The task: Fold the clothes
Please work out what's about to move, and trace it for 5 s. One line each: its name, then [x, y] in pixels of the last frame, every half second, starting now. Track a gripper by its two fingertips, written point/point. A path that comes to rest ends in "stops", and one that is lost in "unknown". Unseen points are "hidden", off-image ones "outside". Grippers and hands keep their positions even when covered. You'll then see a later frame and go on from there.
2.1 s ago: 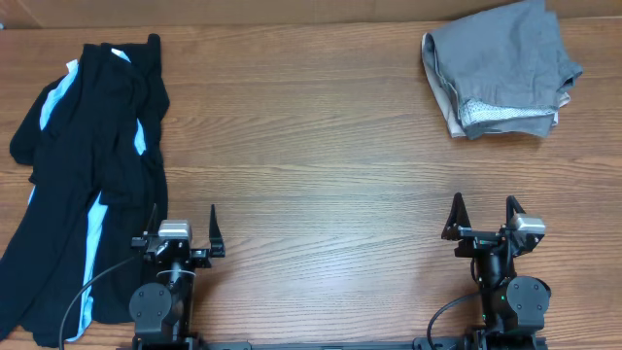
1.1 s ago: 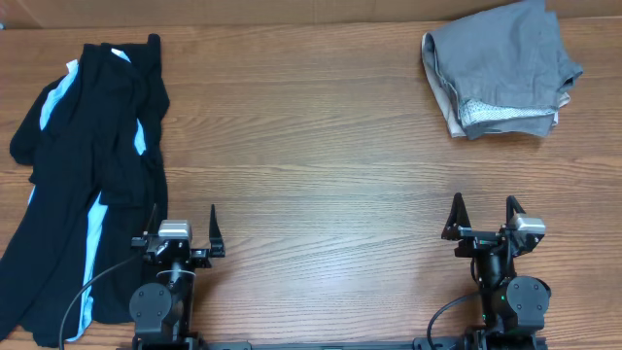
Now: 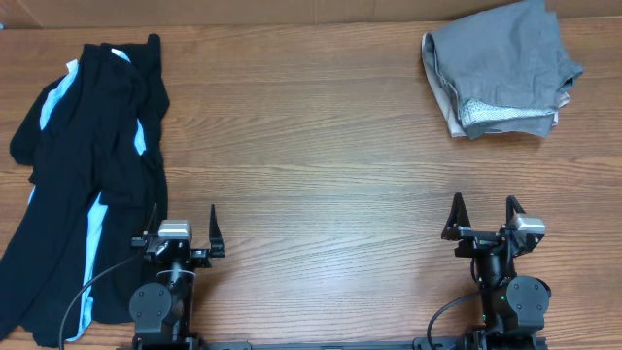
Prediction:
robot's left gripper: [158, 206]/[212, 206] [158, 206]/[212, 206] [158, 203]/[212, 203] [149, 194]/[207, 194] [138, 148]/[198, 148] [149, 118]/[207, 121] [173, 123]/[223, 125] [113, 84]/[163, 77] [119, 108]/[157, 103] [129, 119]/[147, 117] [136, 120]/[143, 119]
robot's right gripper: [459, 195]/[509, 199] [459, 195]/[509, 199] [467, 188]/[519, 192] [476, 185]/[533, 185] [486, 184]/[550, 180] [455, 139]/[510, 134] [425, 124]/[468, 127] [415, 129]/[442, 128] [414, 140]/[440, 140] stops

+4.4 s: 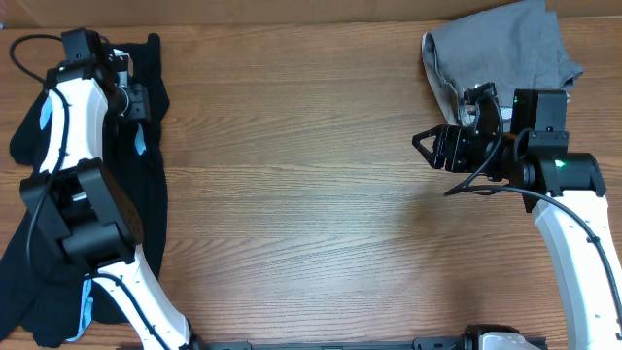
black t-shirt: [83, 185] [83, 185] [83, 185] [83, 185] [83, 185] [83, 185] [83, 185] [81, 173] [113, 158] [207, 159] [254, 169]
robot's left gripper: [123, 117]/[149, 113] [136, 121]/[144, 120] [136, 113]/[136, 113] [122, 111]/[147, 107] [124, 106]/[143, 103] [130, 108]/[143, 106] [141, 115]/[141, 115] [107, 67]/[107, 67] [150, 37]/[150, 37] [297, 49]/[297, 49] [386, 104]/[386, 105]
robot's right gripper: [416, 144]/[440, 144] [417, 143]/[441, 144] [417, 143]/[441, 144] [417, 144]/[441, 145] [417, 144]/[441, 145] [417, 144]/[441, 145] [417, 144]/[441, 145] [417, 142]/[441, 142] [426, 134]/[449, 134] [463, 135]/[493, 137] [515, 135]/[549, 146]

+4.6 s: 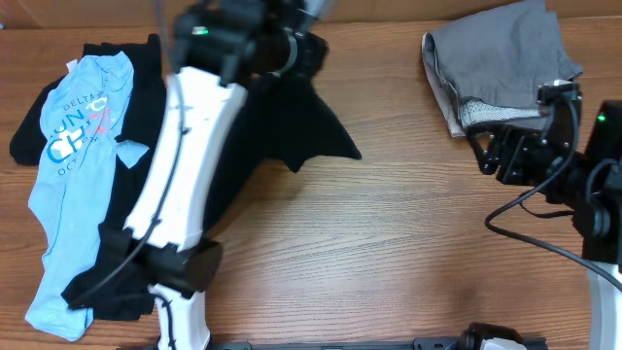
black t-shirt: [228, 160] [261, 171] [293, 181] [326, 192] stops
robot's left gripper: [318, 57]/[319, 58] [402, 120]/[403, 120] [458, 180]/[459, 181] [438, 151]/[474, 182] [293, 45]/[337, 58] [264, 80]/[303, 89] [276, 97]/[278, 97] [284, 109]/[284, 109] [293, 98]/[293, 98] [301, 83]/[302, 83] [262, 67]/[297, 73]
robot's right gripper: [471, 136]/[503, 139] [525, 135]/[559, 148] [585, 127]/[620, 149] [587, 124]/outside [561, 133]/[591, 154] [499, 133]/[530, 145] [493, 132]/[520, 141] stops

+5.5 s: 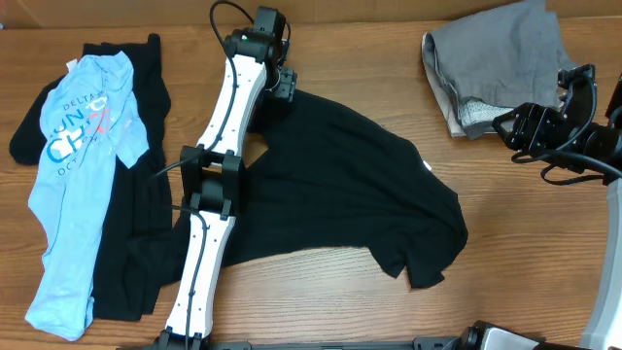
black t-shirt: [326, 192] [324, 187] [332, 165] [341, 157] [350, 148] [350, 148] [350, 148] [350, 148] [350, 148] [349, 148] [345, 150]
robot's left gripper: [264, 92]/[287, 95] [284, 79]/[284, 79] [316, 45]/[317, 45] [352, 22]/[352, 22] [331, 8]/[373, 19] outside [186, 18]/[257, 30] [190, 108]/[241, 110] [194, 159]/[232, 154] [217, 162]/[228, 160] [212, 143]/[212, 143]
robot's right gripper: [494, 127]/[522, 137] [495, 126]/[522, 135] [495, 125]/[522, 134] [496, 124]/[523, 132] [493, 119]/[529, 130] [484, 109]/[521, 117] [499, 185]/[549, 198] [499, 173]/[543, 197] [455, 161]/[496, 178] [458, 162]/[501, 179] [458, 171]/[500, 190]

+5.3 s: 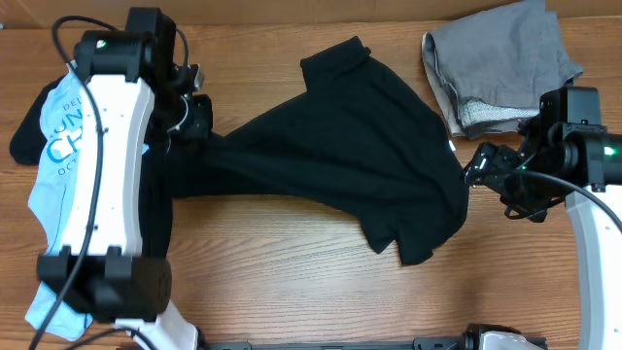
black t-shirt: [342, 151] [340, 158] [331, 165] [328, 169] [329, 178] [328, 189] [321, 184] [317, 172] [323, 169] stops
robot's left gripper: [203, 146]/[203, 146] [222, 212]/[223, 212] [211, 259]/[211, 258] [208, 261]/[208, 260] [211, 257]/[211, 257] [217, 299]/[218, 299] [225, 286]/[226, 286] [214, 257]/[214, 257] [195, 239]/[196, 239] [166, 237]/[206, 208] [187, 216]/[234, 196]
robot's right gripper: [464, 179]/[507, 202] [449, 206]/[489, 229] [422, 245]/[449, 267] [408, 257]/[426, 273] [446, 246]/[446, 246] [478, 247]/[478, 247] [465, 208]/[465, 209] [449, 166]/[449, 166] [424, 147]/[424, 147] [411, 150]/[437, 162] [449, 159]/[485, 179]

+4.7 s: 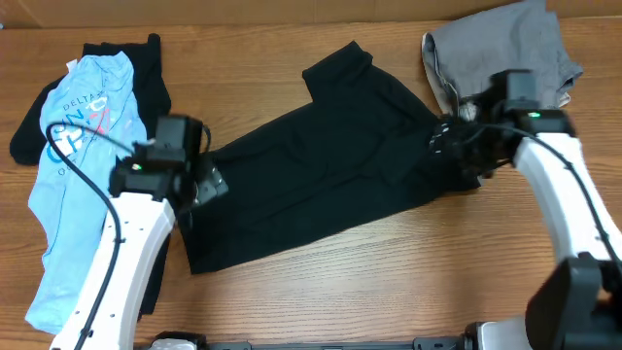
black t-shirt: [326, 167] [326, 167] [326, 168] [326, 168] [326, 169] [327, 169] [327, 169] [327, 169] [327, 169] [331, 174] [343, 185]
robot's left gripper: [164, 208]/[210, 182] [199, 241]/[244, 222] [208, 233]/[251, 214] [205, 207]/[248, 189] [197, 201]/[240, 184] [196, 200]/[241, 185] [196, 200]/[240, 185] stops
robot's right gripper: [434, 144]/[467, 162] [450, 160]/[482, 177] [446, 171]/[470, 184] [457, 212]/[480, 228] [480, 212]/[504, 235] [466, 194]/[491, 220] [461, 195]/[487, 220] [458, 191]/[477, 207] [463, 194]/[472, 201] [460, 199]/[460, 199] [486, 250]/[486, 250]

